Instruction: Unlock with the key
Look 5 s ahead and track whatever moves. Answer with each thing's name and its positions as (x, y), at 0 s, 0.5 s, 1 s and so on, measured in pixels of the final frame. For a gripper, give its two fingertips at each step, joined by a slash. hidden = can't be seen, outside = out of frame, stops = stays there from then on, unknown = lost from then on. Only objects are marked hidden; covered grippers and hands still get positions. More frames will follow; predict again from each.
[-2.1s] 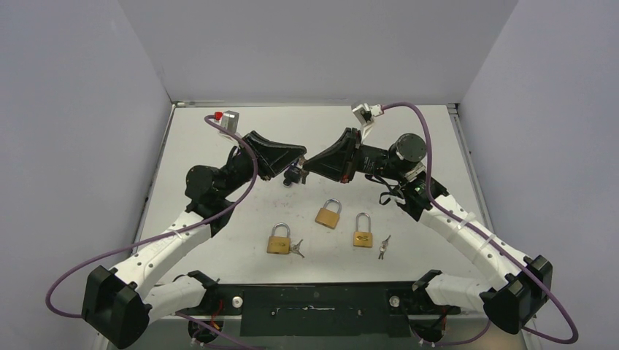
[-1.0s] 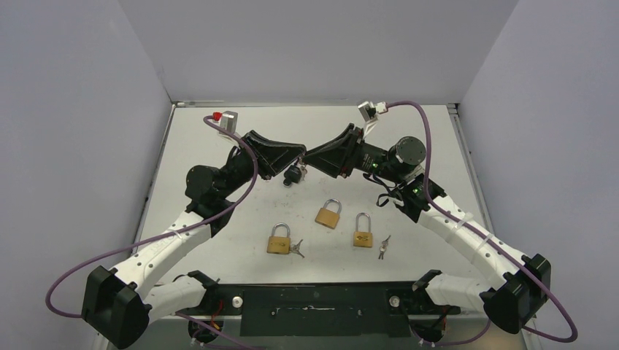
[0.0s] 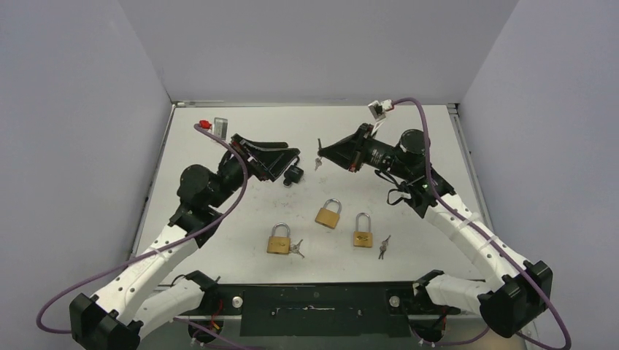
silver keys on a ring: (318, 156) (375, 193) (382, 199) (386, 202) (388, 203) (391, 202) (390, 202) stops
robot's left gripper: (287, 143)/(298, 148) (319, 197)/(333, 198) (336, 204)/(346, 205) (335, 206)/(342, 206) (336, 204)/(341, 205) (339, 205)/(341, 205) (332, 206)/(333, 207) (316, 215)/(318, 215) (302, 212)/(326, 215) (309, 221)/(329, 224) (310, 222)/(316, 222)
robot's right gripper: (321, 150)/(322, 150) (378, 186)/(380, 186) (386, 197)/(388, 198) (389, 199)/(391, 200) (392, 199)/(393, 200) (394, 199)/(396, 200) (393, 197)/(395, 198) (391, 195)/(393, 196) (389, 197)/(390, 198) stops

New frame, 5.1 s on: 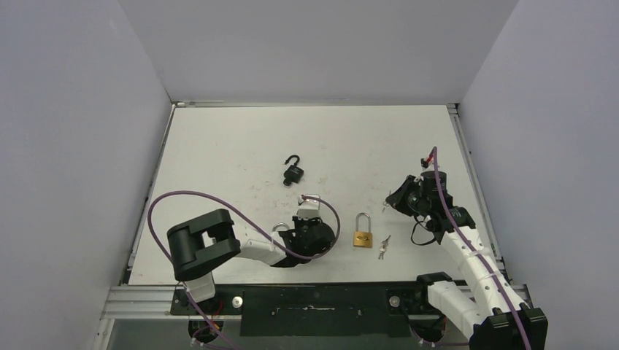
large brass padlock: hidden (307, 166) (316, 148) (313, 147) (312, 145) (312, 144) stops
silver keys on a ring: (386, 202) (358, 188) (330, 185) (328, 184) (326, 184) (325, 182) (323, 180) stops
robot's left gripper: (311, 221)/(314, 221) (310, 179)/(313, 179) (322, 163)/(322, 163) (319, 167)/(319, 167) (317, 159)/(317, 159) stops
robot's right gripper: (387, 199)/(389, 200) (359, 186)/(361, 186) (331, 182)/(331, 181) (328, 178)/(328, 177) (327, 180)/(327, 179) (325, 176)/(325, 175) stops

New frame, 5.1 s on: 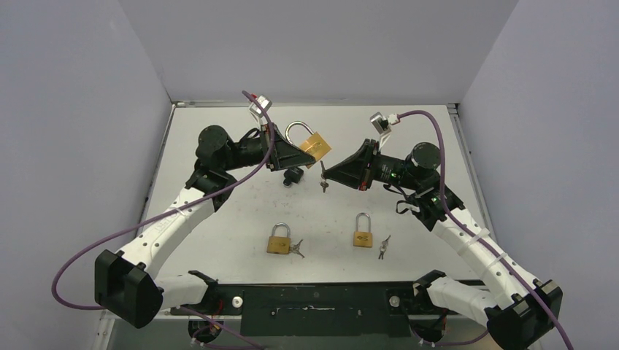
silver keys on a ring: (323, 177) (323, 177) (322, 176) (321, 177) (321, 176) (321, 174) (321, 172) stops
robot's left gripper: (315, 157)/(315, 157) (314, 157)/(314, 157) (314, 157)/(314, 157) (313, 159)/(313, 159) (310, 170)/(310, 172) (311, 163)/(311, 164) (311, 158)/(311, 159) stops
robot's right gripper: (324, 173)/(325, 172) (324, 172)/(324, 171) (323, 171)/(323, 170) (322, 172)/(322, 171) (324, 178)/(324, 177) (322, 169)/(322, 169) (321, 163)/(322, 162) (316, 163)/(316, 163) (319, 158)/(319, 157) stops

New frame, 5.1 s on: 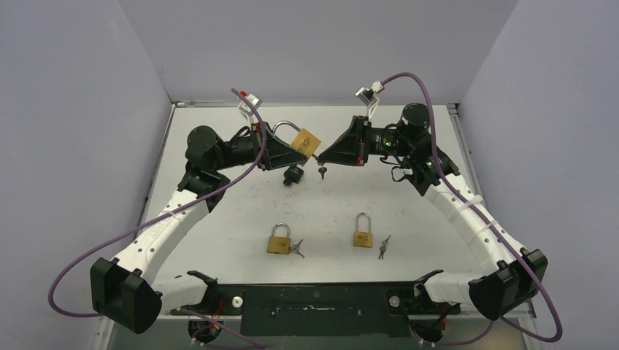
large brass padlock: (298, 138) (299, 139) (301, 140) (302, 141) (299, 139) (297, 136) (292, 132) (304, 138) (309, 149) (312, 155) (313, 161)
silver keys on a ring: (321, 167) (321, 167) (322, 166) (322, 165) (320, 164) (318, 163) (314, 154) (327, 157) (332, 173) (336, 175) (338, 179)
robot's left gripper: (309, 157)/(308, 157) (306, 156)/(306, 157) (312, 156)/(312, 157) (312, 157)/(312, 158) (312, 156)/(311, 157) (311, 155)/(311, 156) (309, 146)/(309, 148) (316, 146)/(317, 151) (322, 167)/(322, 170) (309, 155)/(312, 169) (303, 149)/(304, 151)
robot's right gripper: (318, 156)/(319, 156) (310, 153)/(311, 152) (324, 155)/(328, 152) (324, 152)/(325, 150) (320, 156)/(320, 155) (316, 153)/(316, 152) (312, 140)/(311, 139) (325, 140)/(318, 148) (320, 151)/(324, 145) (318, 158)/(319, 157) (321, 165)/(321, 164)

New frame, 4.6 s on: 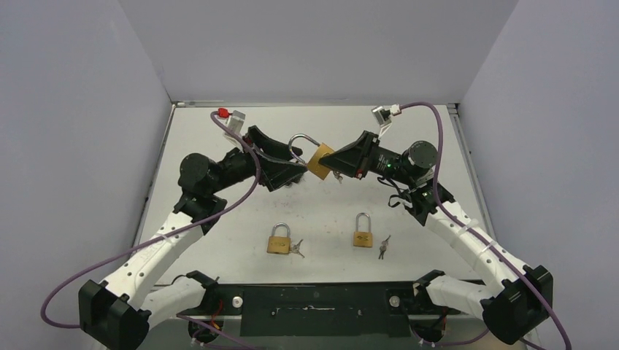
large brass padlock: (312, 157) (313, 162) (348, 140) (381, 126) (363, 164) (346, 174) stops
silver keys on a ring: (338, 175) (338, 180) (363, 161) (388, 145) (368, 174) (352, 185) stops
silver keys on a ring: (384, 247) (384, 247) (384, 247) (384, 247) (384, 247) (384, 247) (384, 247) (384, 247) (384, 247) (381, 244) (362, 224)
robot's left gripper: (302, 150)/(306, 165) (303, 147)/(305, 150) (301, 137)/(315, 147) (288, 168)/(305, 174) (284, 183)/(302, 185) (281, 187)/(300, 189) (275, 188)/(296, 188) (268, 184)/(290, 183) (272, 186)/(292, 185) (272, 189)/(292, 188) (278, 187)/(296, 184)
robot's right gripper: (320, 160)/(320, 159) (320, 165)/(320, 164) (322, 147)/(320, 150) (384, 124)/(386, 128) (364, 168)/(367, 172) (343, 179)/(346, 182) (345, 160)/(364, 173) (378, 217)/(394, 225) (380, 239)/(390, 243) (383, 243)/(386, 244) (374, 229)/(376, 229)

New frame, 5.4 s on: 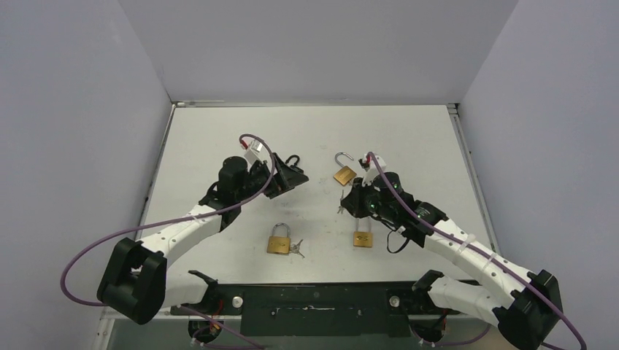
silver keys on a ring: (341, 202) (314, 189) (310, 188) (307, 179) (303, 167) (299, 156) (297, 155) (308, 158) (351, 160) hidden hidden
robot's left gripper: (294, 185)/(307, 177) (311, 178)/(316, 174) (316, 174)/(317, 174) (314, 168)/(314, 168) (306, 142)/(306, 142) (303, 136)/(302, 136) (302, 134)/(302, 135) (289, 135)/(292, 135) (300, 164)/(326, 164) (343, 216)/(372, 225) (346, 233)/(374, 241)
robot's right gripper: (342, 202)/(344, 201) (316, 188)/(317, 186) (310, 188)/(312, 187) (305, 190)/(323, 178) (305, 155)/(311, 152) (302, 151)/(304, 148) (298, 150)/(299, 149) (308, 155)/(309, 155) (361, 162)/(363, 163) (408, 202)/(410, 204) (413, 212)/(416, 213)

